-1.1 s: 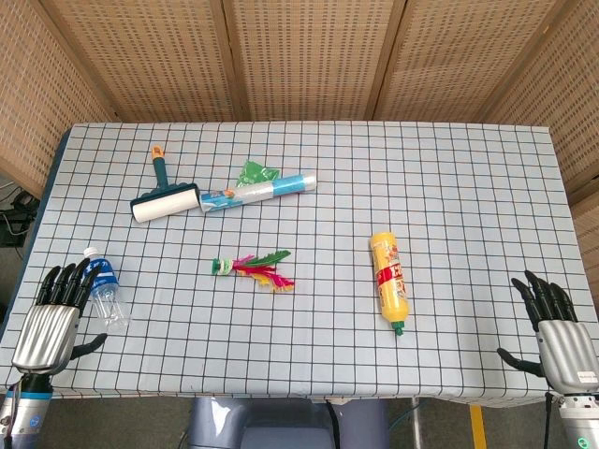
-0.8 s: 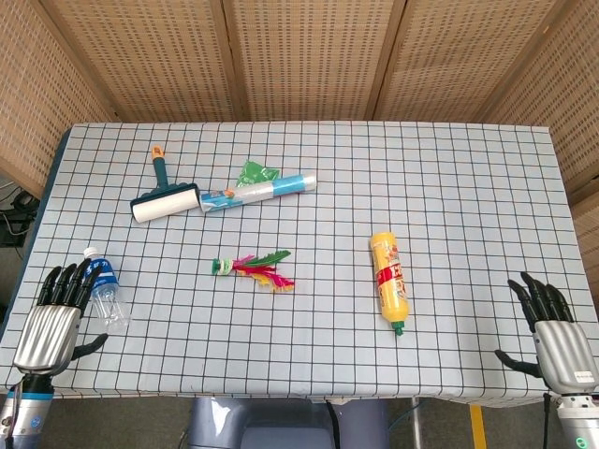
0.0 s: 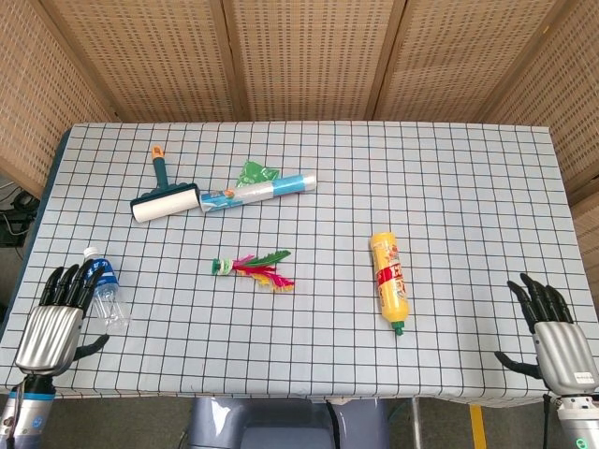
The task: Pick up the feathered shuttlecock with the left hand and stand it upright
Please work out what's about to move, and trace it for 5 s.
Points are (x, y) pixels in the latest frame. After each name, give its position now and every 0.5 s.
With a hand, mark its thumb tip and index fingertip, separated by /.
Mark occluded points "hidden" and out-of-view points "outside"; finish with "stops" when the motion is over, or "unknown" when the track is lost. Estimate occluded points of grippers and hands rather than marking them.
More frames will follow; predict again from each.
feathered shuttlecock: (255, 269) (255, 269) (255, 269) (255, 269) (255, 269) (255, 269) (254, 269) (252, 267) (240, 259) (215, 248) (198, 245)
left robot hand: (108, 336)/(105, 267) (129, 321)/(134, 255) (179, 288)/(191, 252) (233, 283)/(244, 255) (264, 280)/(275, 257) (278, 281)/(287, 263) (280, 276)/(285, 268) (277, 272)/(283, 265) (263, 258)/(270, 248) (224, 239)/(229, 228) (200, 234)/(204, 224)
right robot hand: (495, 353)/(508, 282) (501, 350)/(518, 278) (511, 344)/(532, 273) (517, 341)/(539, 272) (518, 340)/(541, 272) (520, 338)/(546, 269) (522, 337)/(549, 269) (519, 337)/(545, 269) (517, 337)/(543, 269) (511, 341)/(534, 271) (506, 344)/(526, 273)

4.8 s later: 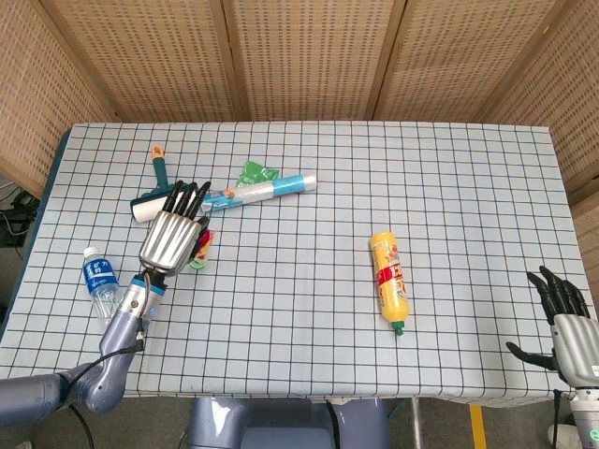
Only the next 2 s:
feathered shuttlecock: (199, 245) (196, 245) (188, 246) (176, 253) (175, 253)
left robot hand: (203, 235)/(207, 224) (197, 234)/(200, 224) (186, 236)/(191, 224) (158, 264)/(171, 210) (136, 282)/(135, 225)

